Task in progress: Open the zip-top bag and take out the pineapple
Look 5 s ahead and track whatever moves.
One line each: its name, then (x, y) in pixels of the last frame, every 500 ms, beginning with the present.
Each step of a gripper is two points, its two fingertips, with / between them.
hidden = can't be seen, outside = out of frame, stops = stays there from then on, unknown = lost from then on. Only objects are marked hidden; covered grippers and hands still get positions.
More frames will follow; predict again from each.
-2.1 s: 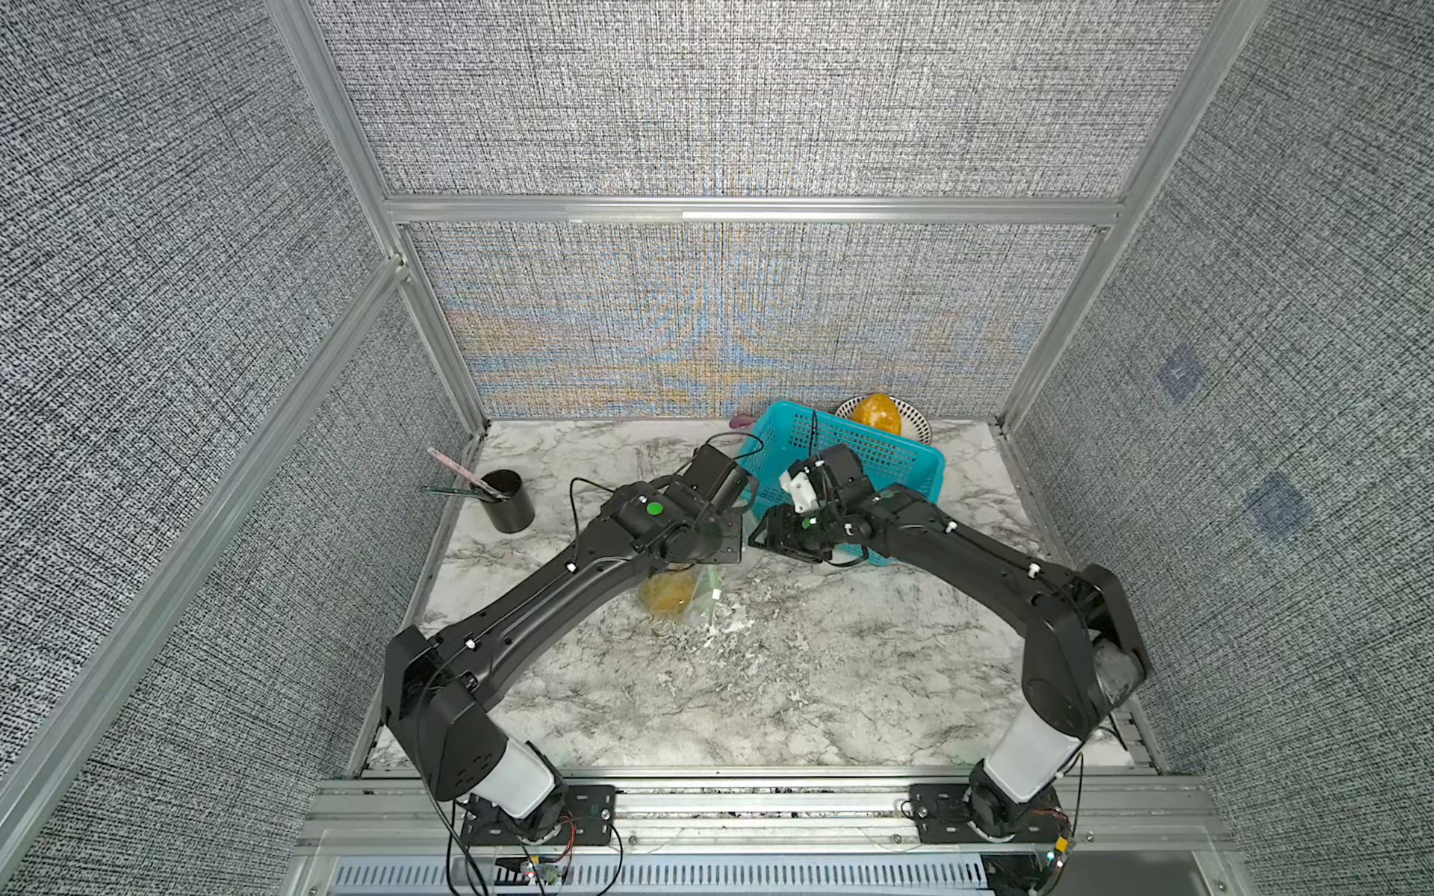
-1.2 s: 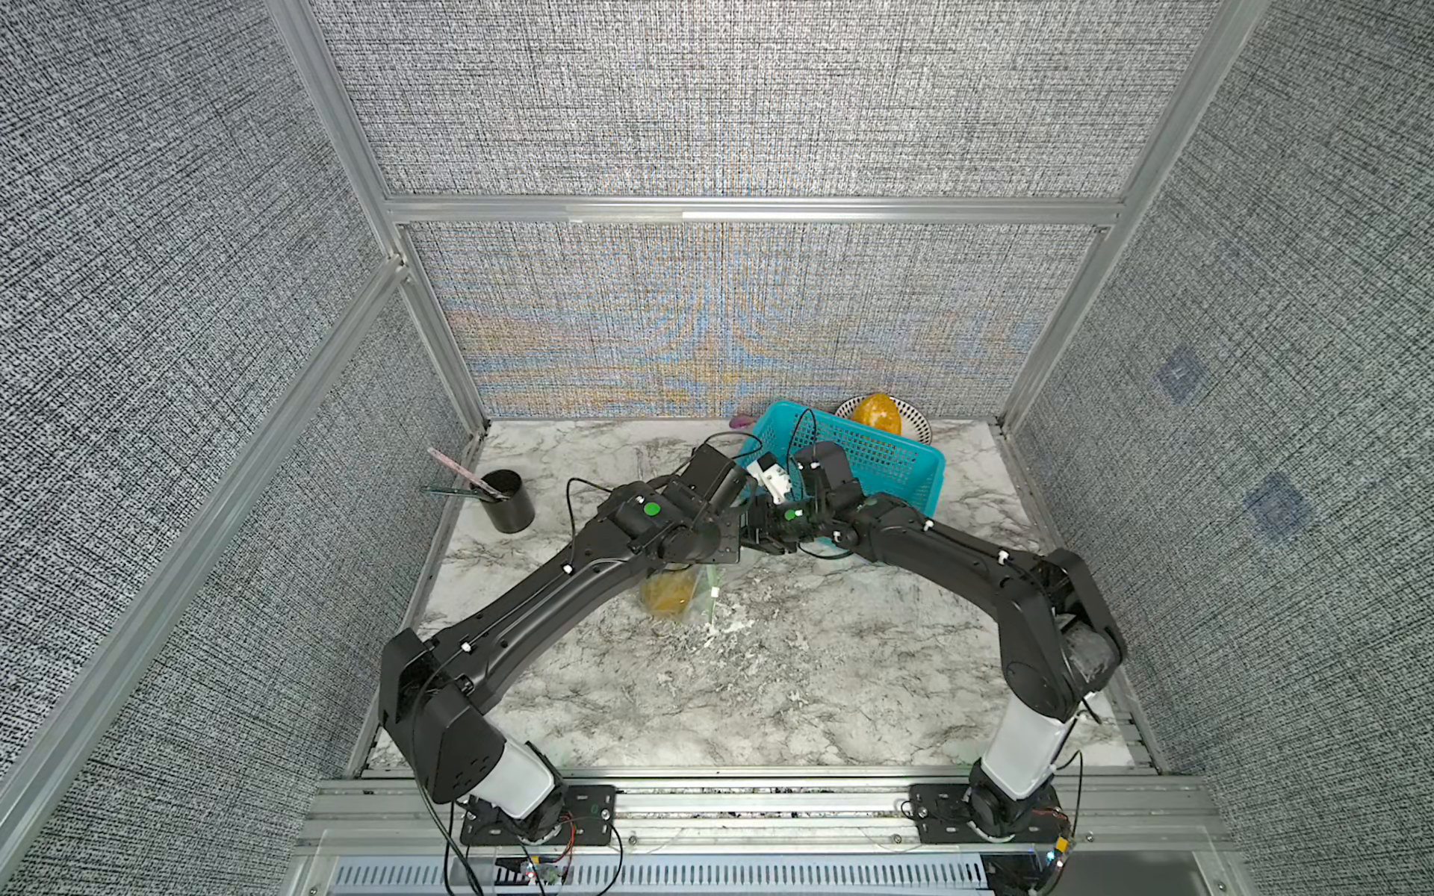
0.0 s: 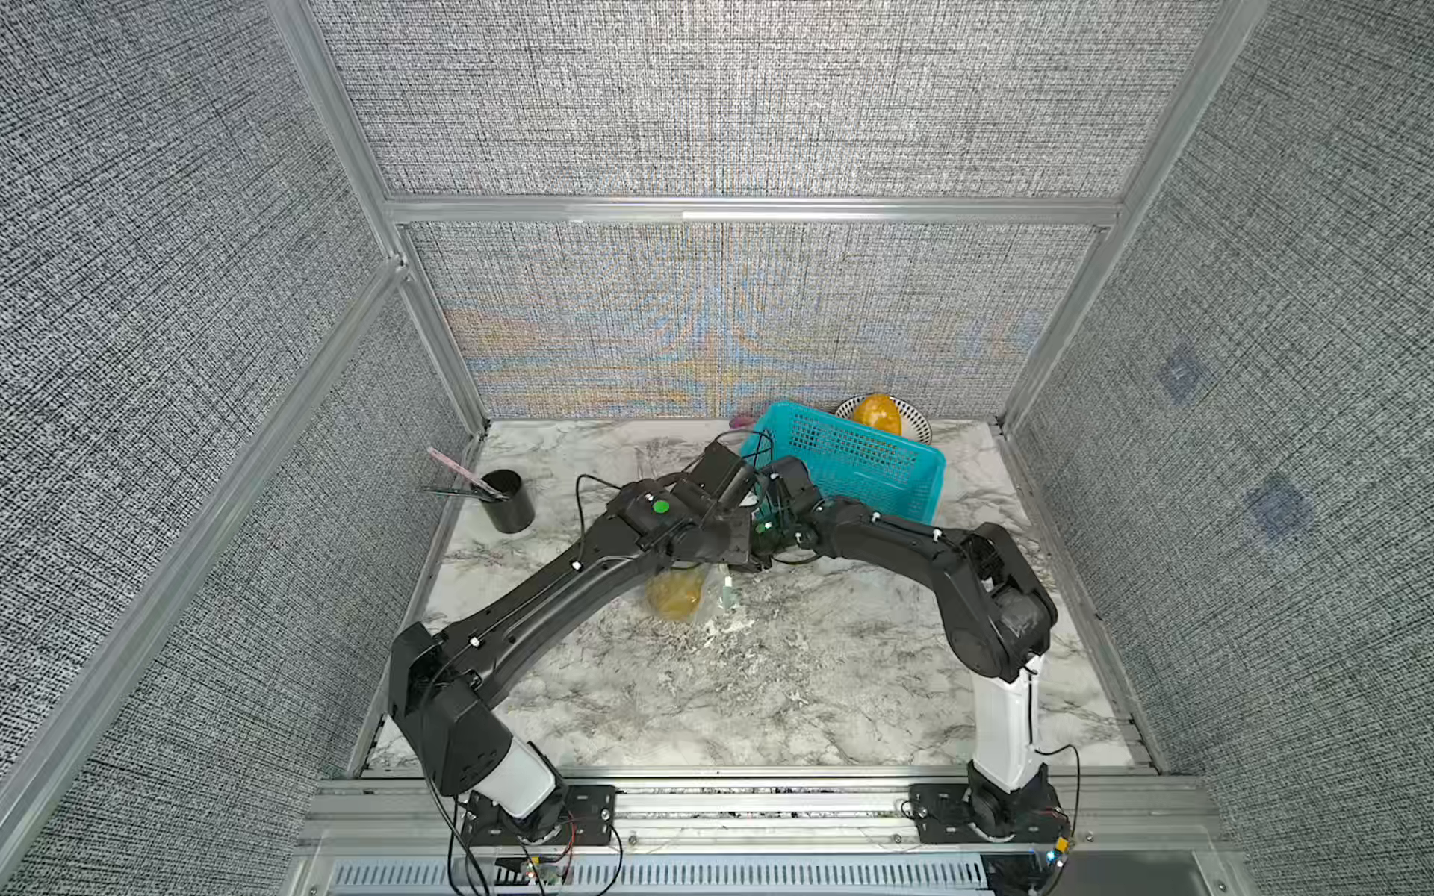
robot's left gripper: (727, 538)/(731, 539) (664, 518)/(703, 515) (623, 552)/(649, 543) (626, 584)/(643, 575) (627, 592)/(643, 584) (628, 590)/(644, 582) (636, 580)/(651, 573) (602, 568)/(637, 549) (615, 576)/(640, 551) (629, 559)/(630, 557) (623, 553)/(624, 552)
robot's right gripper: (692, 554)/(709, 564) (688, 558)/(707, 569) (681, 558)/(699, 571) (678, 562)/(697, 576) (673, 561)/(694, 580) (673, 566)/(697, 581) (683, 574)/(702, 584) (688, 574)/(704, 584) (690, 578)/(703, 588) (693, 578)/(705, 588) (701, 581)/(707, 586)

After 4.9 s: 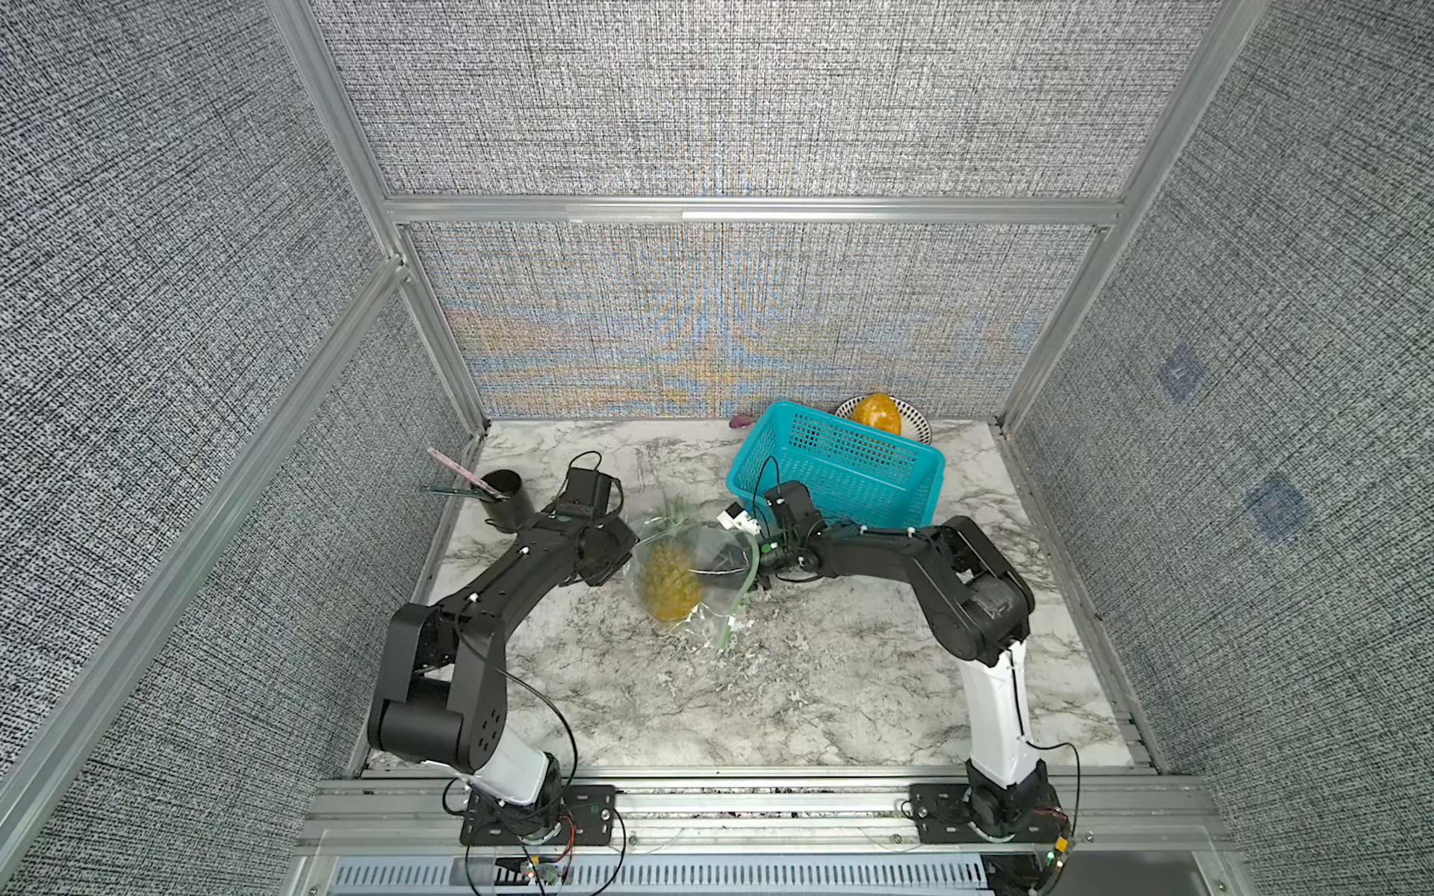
robot's right gripper: (699, 579)/(705, 584) (700, 577)/(704, 580) (701, 579)/(701, 579) (711, 579)/(711, 579) (692, 552)/(704, 564) (674, 551)/(688, 563) (677, 571)/(682, 574) (685, 580)/(685, 580) (699, 579)/(699, 580) (713, 578)/(713, 578) (699, 555)/(711, 568)

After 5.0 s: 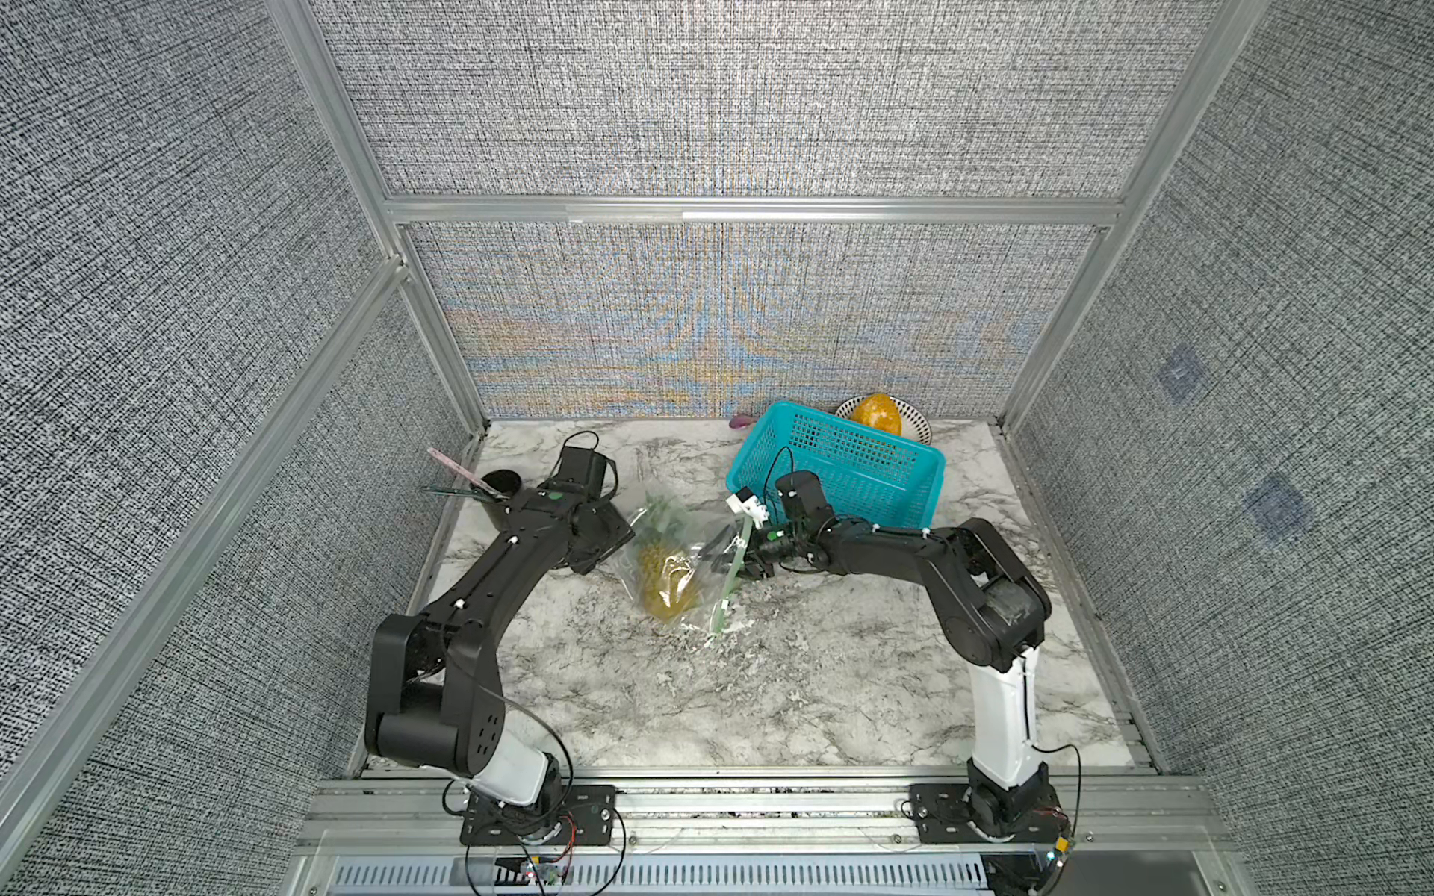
pineapple: (666, 564) (660, 566) (659, 567) (662, 569) (663, 572) (663, 573) (661, 571) (661, 533) stops
clear zip-top bag: (679, 562) (669, 562) (670, 562) (670, 564) (671, 567) (674, 569) (674, 566) (674, 530) (675, 522) stops
robot's left gripper: (597, 556)/(624, 534) (577, 532)/(614, 490) (574, 539)/(608, 499) (601, 547)/(616, 531) (594, 536)/(622, 505) (600, 544)/(621, 522) (612, 534)/(613, 533) (609, 494)/(609, 493) (617, 478)/(618, 477) (614, 480)/(614, 479) (608, 464)/(609, 462)

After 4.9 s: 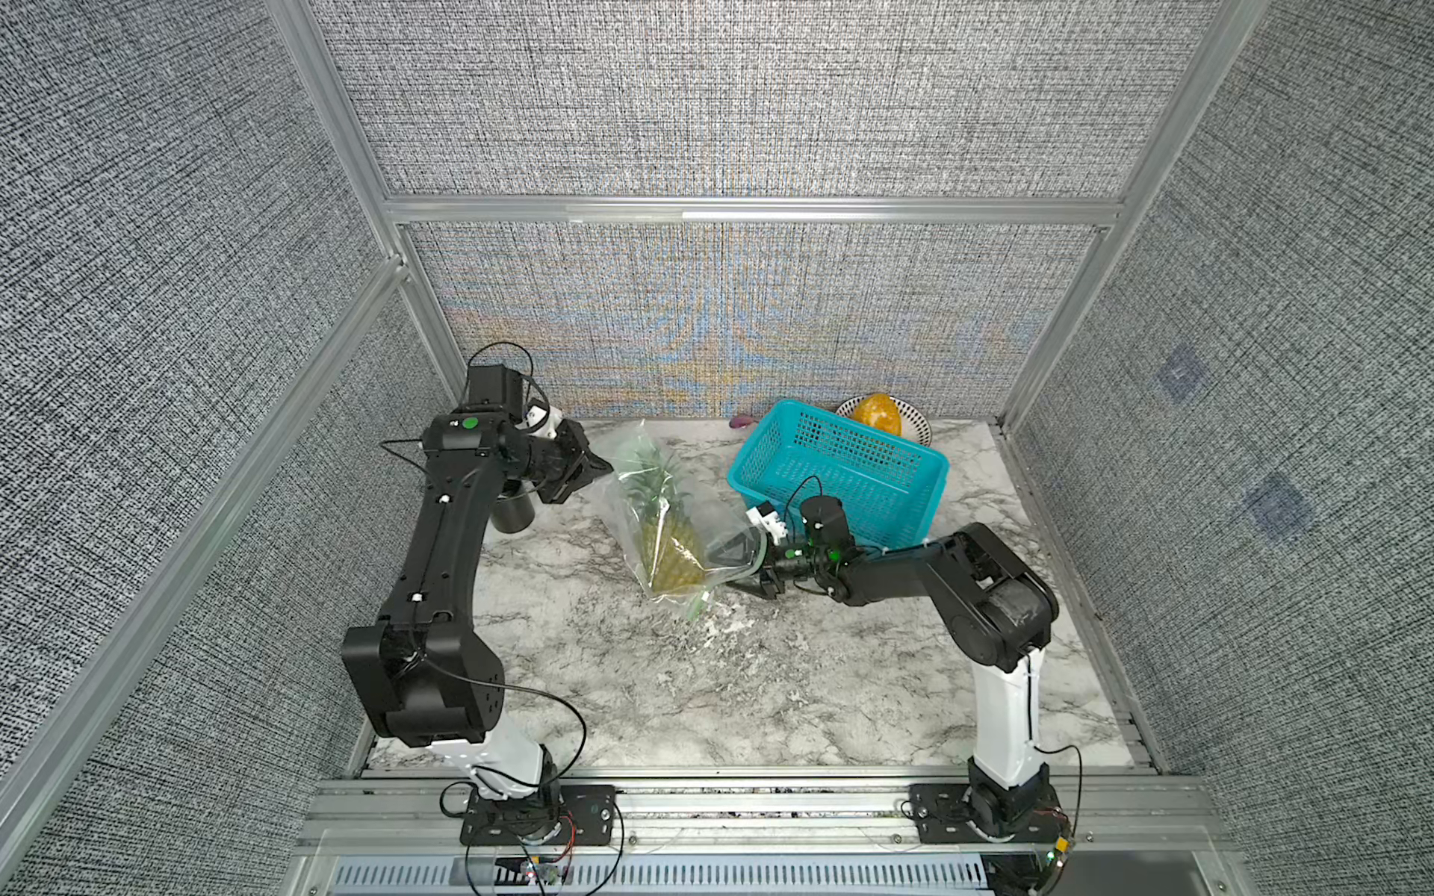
pineapple: (668, 535) (677, 540) (674, 540) (677, 540) (677, 541) (670, 542) (654, 540) (654, 540) (652, 541) (650, 552) (679, 571)
clear zip-top bag: (670, 520) (668, 517) (630, 542) (632, 526) (617, 496) (605, 481) (593, 494) (577, 491) (565, 498) (570, 511) (583, 518)
robot's left gripper: (609, 468)/(611, 467) (606, 457)/(607, 456) (603, 476)/(604, 475) (601, 446)/(602, 445) (605, 402)/(605, 401) (597, 396)/(597, 395) (594, 430)/(594, 429) (552, 423)/(552, 422) (520, 444)/(521, 442) (525, 457)/(526, 456) (529, 464)/(530, 463)
robot's right gripper: (711, 557)/(726, 581) (722, 567)/(739, 590) (722, 565)/(739, 591) (718, 561)/(736, 584) (714, 544)/(731, 565) (687, 522)/(714, 530) (697, 549)/(730, 550) (689, 542)/(724, 535) (661, 531)/(698, 512) (647, 558)/(678, 533) (653, 574)/(672, 554)

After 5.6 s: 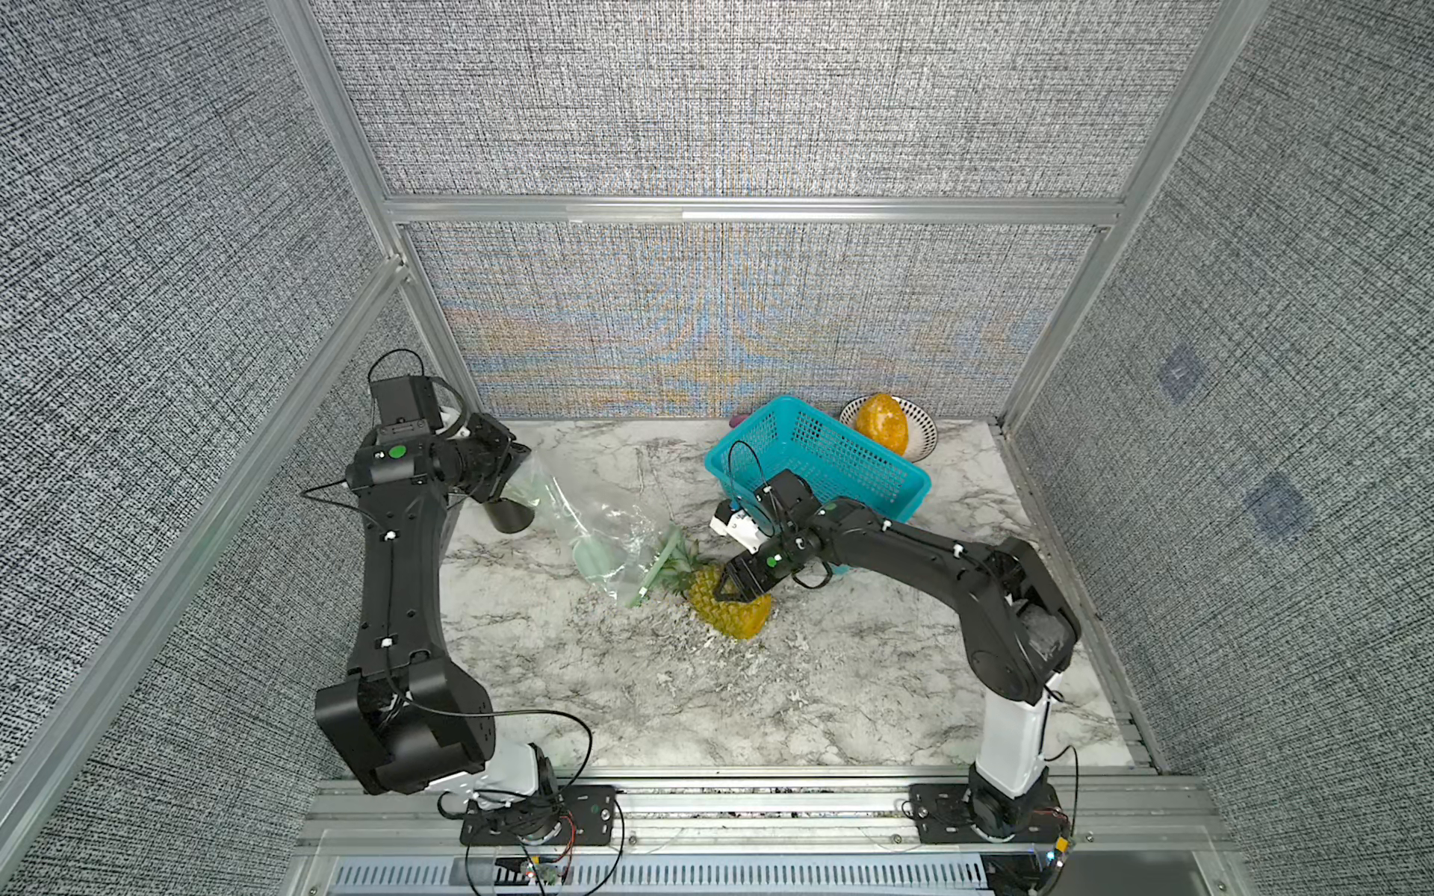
pineapple: (715, 594) (730, 612) (777, 518) (815, 465) (823, 482) stops
clear zip-top bag: (598, 526) (580, 500) (623, 502) (649, 511) (655, 521) (642, 539) stops
robot's left gripper: (526, 451)/(527, 449) (521, 433)/(521, 432) (571, 443)/(571, 442) (577, 499)/(587, 480) (554, 535)/(593, 490) (501, 555)/(555, 517) (498, 561)/(552, 536) (502, 562)/(558, 548) stops
robot's right gripper: (716, 595)/(738, 579) (732, 612)/(753, 598) (760, 517)/(782, 512) (811, 464)/(838, 463) (824, 454)/(867, 454) (895, 479)/(941, 495) (920, 535)/(970, 550) (925, 535)/(975, 549) (941, 535)/(994, 553) (942, 525)/(996, 540) (942, 524)/(996, 539)

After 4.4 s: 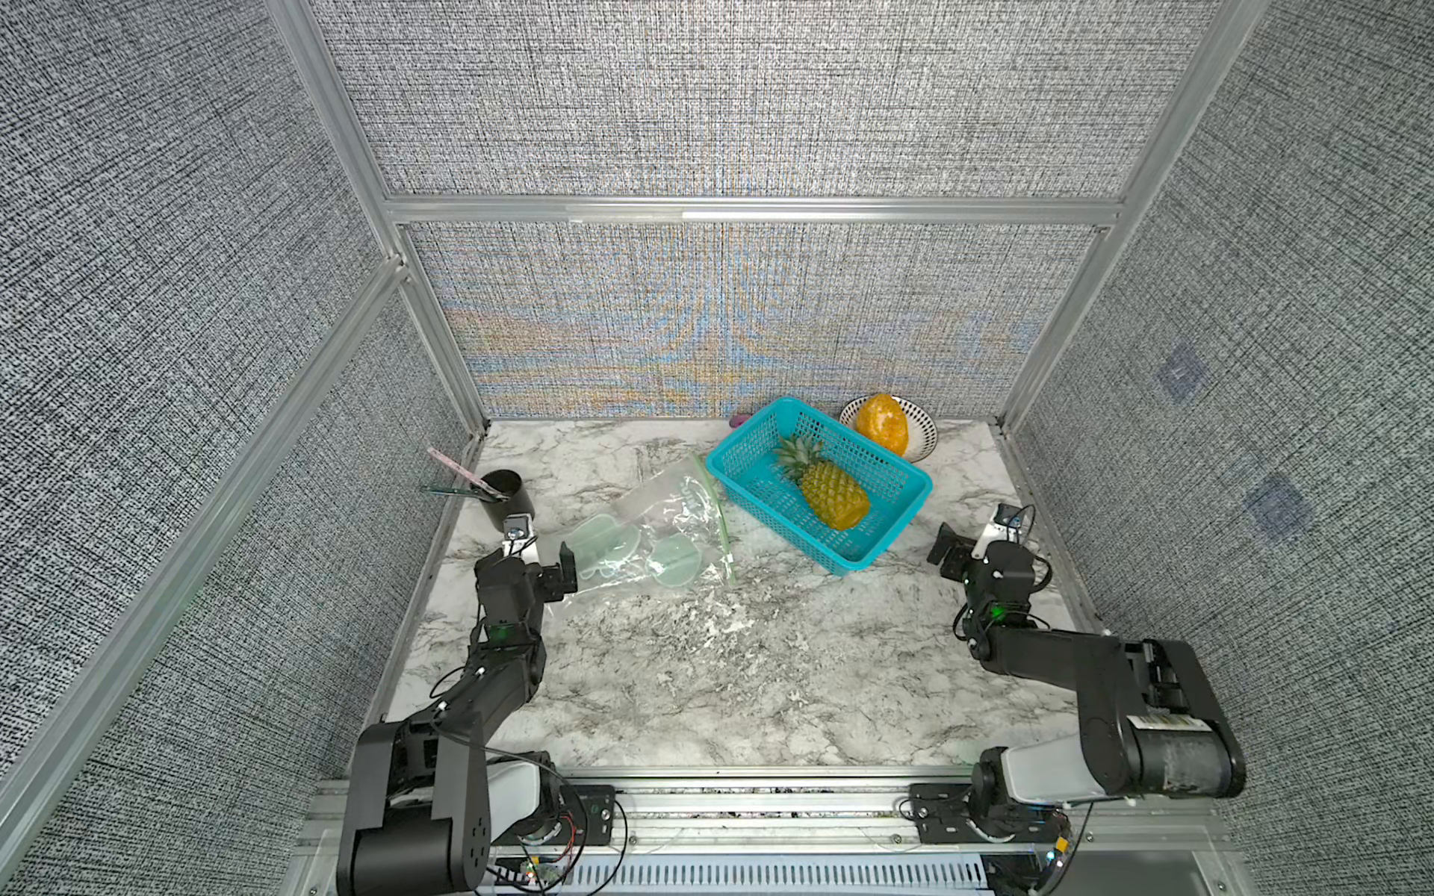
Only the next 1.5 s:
robot's left gripper: (502, 552)/(562, 546) (496, 560)/(555, 547) (542, 526)/(595, 528) (547, 534)/(600, 537)

